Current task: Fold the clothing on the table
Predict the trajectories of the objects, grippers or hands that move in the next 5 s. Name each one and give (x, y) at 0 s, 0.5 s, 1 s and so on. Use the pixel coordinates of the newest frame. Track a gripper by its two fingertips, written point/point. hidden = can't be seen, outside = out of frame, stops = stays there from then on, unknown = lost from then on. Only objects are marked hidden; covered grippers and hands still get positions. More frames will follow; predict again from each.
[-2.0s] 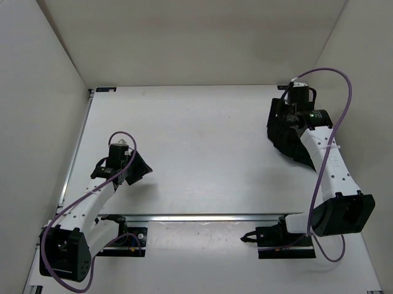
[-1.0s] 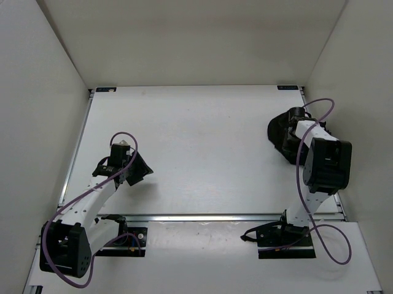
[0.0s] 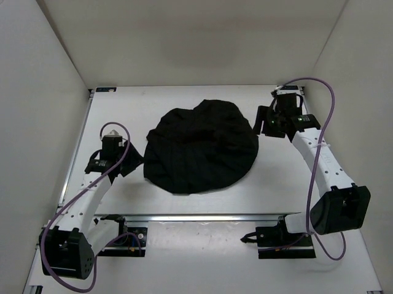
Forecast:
black pleated skirt: (201, 149) (201, 149) (201, 152) (200, 158) (200, 164) (198, 167) (197, 153) (205, 110) (197, 104) (197, 102) (195, 130)
robot's left gripper: (135, 167)/(144, 160) (166, 148)/(175, 142) (174, 156)/(174, 156) (165, 150)/(165, 150) (160, 170)/(160, 170) (160, 170)/(160, 170) (153, 137)/(153, 137) (143, 102)/(143, 102) (156, 95)/(156, 95) (153, 98)/(153, 98) (152, 169)/(158, 163)
robot's right gripper: (253, 131)/(267, 133) (226, 121)/(239, 119) (204, 134)/(213, 130) (230, 143)/(231, 143) (207, 133)/(219, 128) (190, 160)/(194, 154) (201, 126)/(202, 125) (259, 91)/(260, 91) (231, 86)/(231, 87) (241, 87)/(241, 87) (243, 139)/(252, 144)

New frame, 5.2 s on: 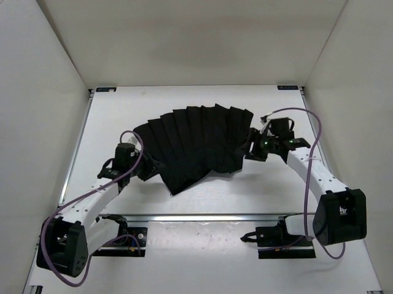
black pleated skirt: (194, 144) (194, 144) (192, 143) (188, 142) (186, 141) (186, 141) (189, 144) (188, 145) (192, 147) (203, 153) (206, 151)
robot's left gripper: (159, 171)/(165, 166) (167, 187)/(176, 182) (170, 184)/(170, 184) (162, 180)/(162, 180) (163, 180)/(163, 180) (163, 177)/(163, 177) (159, 180)/(161, 178) (156, 183)/(165, 178) (163, 174)/(163, 174) (158, 188)/(158, 188) (165, 153)/(165, 153)
robot's right gripper: (235, 153)/(245, 157) (237, 172)/(247, 178) (237, 162)/(237, 163) (237, 154)/(240, 156) (227, 159)/(233, 165) (244, 147)/(244, 148) (240, 166)/(245, 170) (233, 170)/(240, 174) (239, 159)/(240, 159) (245, 184)/(246, 185) (247, 162)/(248, 163)

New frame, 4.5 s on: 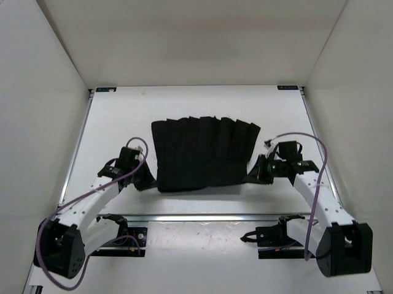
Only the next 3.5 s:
black pleated skirt: (203, 153) (206, 151) (209, 148) (211, 146) (209, 144) (199, 145) (191, 146) (188, 146)
robot's left gripper: (158, 184)/(158, 184) (164, 158)/(164, 158) (160, 138)/(164, 132) (158, 158)/(166, 152) (172, 164)/(172, 164) (175, 162)/(175, 162) (171, 163)/(171, 163) (170, 162)/(170, 162)
robot's right gripper: (244, 179)/(245, 180) (246, 168)/(247, 168) (256, 132)/(263, 141) (250, 166)/(258, 177) (268, 151)/(269, 152) (198, 133)/(200, 133) (174, 152)/(175, 152) (165, 151)/(166, 151)

